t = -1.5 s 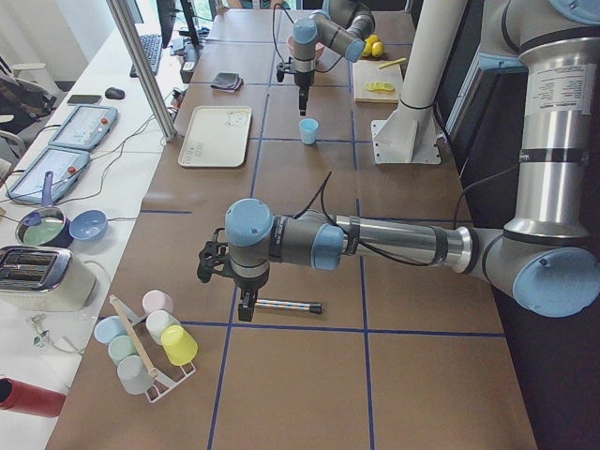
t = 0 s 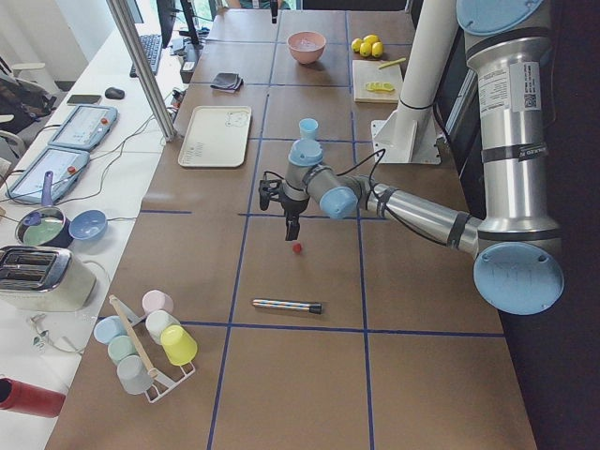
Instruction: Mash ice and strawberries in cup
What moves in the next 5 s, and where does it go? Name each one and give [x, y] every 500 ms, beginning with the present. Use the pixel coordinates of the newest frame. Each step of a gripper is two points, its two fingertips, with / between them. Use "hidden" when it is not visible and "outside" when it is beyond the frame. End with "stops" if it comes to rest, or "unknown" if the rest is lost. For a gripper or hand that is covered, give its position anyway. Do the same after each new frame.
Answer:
small red strawberry: [297, 248] [297, 248] [297, 248] [297, 248] [297, 248] [297, 248] [297, 248] [297, 248] [297, 248] [297, 248] [297, 218]
robot's left gripper: [289, 239]/[287, 215] [291, 250]/[290, 228] [297, 252]/[295, 230] [300, 258]/[299, 236] [300, 256]/[298, 236] [299, 256]/[298, 238] [299, 255]/[298, 241] [298, 254]/[297, 241] [297, 255]/[296, 242] [296, 252]/[295, 242] [288, 245]/[287, 237]
robot's right gripper: [273, 25]/[272, 16] [282, 10]/[280, 1] [285, 7]/outside stops

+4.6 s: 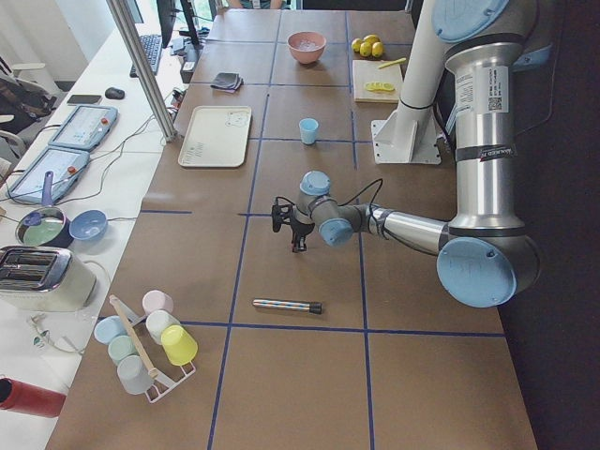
small red strawberry: [297, 247] [297, 209] [296, 170] [295, 140] hidden hidden hidden hidden hidden hidden hidden
robot's left gripper: [295, 251]/[294, 244] [286, 238]/[285, 230] [281, 181]/[280, 174] [296, 138]/[294, 132] [301, 121]/[300, 115] [305, 123]/[303, 118] [311, 123]/[309, 118] [312, 124]/[310, 118] [312, 127]/[309, 115] [311, 127]/[307, 111] [294, 134]/[291, 117]

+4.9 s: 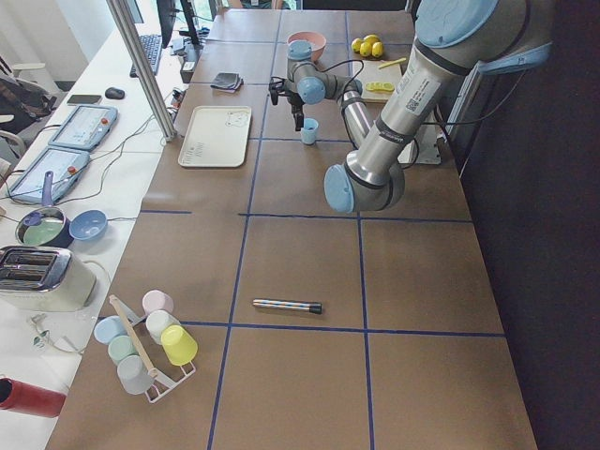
robot's left gripper: [299, 129]/[295, 113] [268, 161]/[269, 143] [247, 210]/[254, 190] [253, 262]/[262, 238] [258, 301]/[263, 274] [260, 314]/[263, 287] [262, 313]/[265, 288] [264, 315]/[267, 289] [264, 317]/[267, 291] [267, 314]/[271, 288] [268, 314]/[272, 290]

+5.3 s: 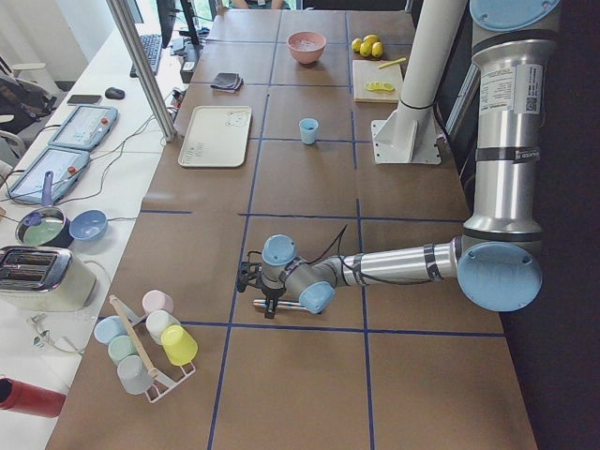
steel muddler with black tip: [288, 306] [288, 301] [289, 296] [281, 274] [264, 232] [252, 191] [249, 159] [259, 140] [274, 119] [284, 107] [290, 102]
robot's left gripper: [270, 315]/[274, 292] [272, 312]/[274, 298] [272, 308]/[273, 299] [267, 281]/[269, 273] [248, 231]/[251, 223] [227, 185]/[232, 179] [227, 148]/[233, 143] [244, 129]/[249, 125] [263, 110]/[268, 105] [276, 91]/[281, 85] [279, 93]/[284, 88]

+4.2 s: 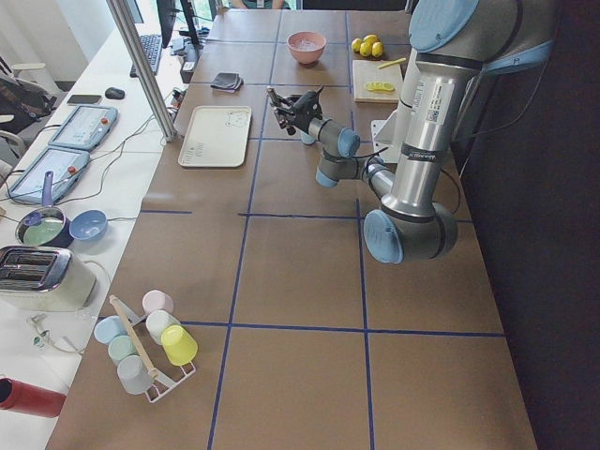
steel muddler with black tip: [281, 111] [287, 105] [292, 100] [293, 101] [295, 102] [297, 104] [298, 108] [300, 111] [301, 114] [301, 115] [300, 106]
robot's left gripper: [270, 103]/[275, 97] [277, 89]/[283, 84] [282, 91]/[288, 87] [288, 90]/[294, 85] [287, 93]/[292, 88] [287, 95]/[292, 91] [291, 98]/[296, 94] [292, 102]/[297, 98] stops

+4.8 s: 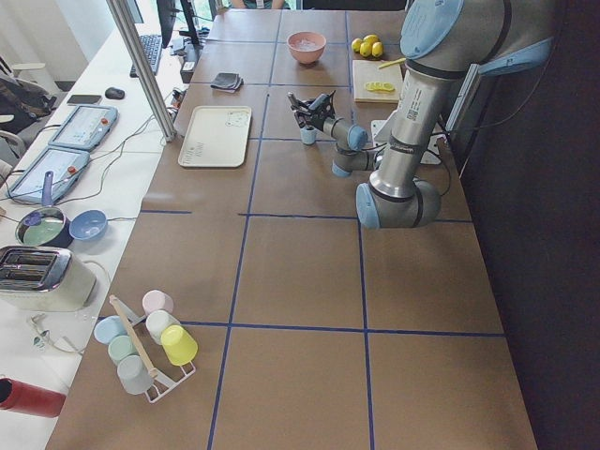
steel muddler with black tip: [301, 116] [299, 94] [297, 72] [285, 78] [274, 103] [268, 144] [274, 186] [279, 228] [285, 270] [287, 282] [287, 291]
robot's left gripper: [292, 106]/[296, 101] [292, 95]/[297, 90] [288, 68]/[293, 62] [274, 60]/[279, 55] [258, 93]/[262, 87] [253, 138]/[256, 131] [253, 180]/[254, 171] [265, 229]/[266, 221] [269, 274]/[270, 266] [268, 292]/[270, 284] [270, 298]/[272, 290]

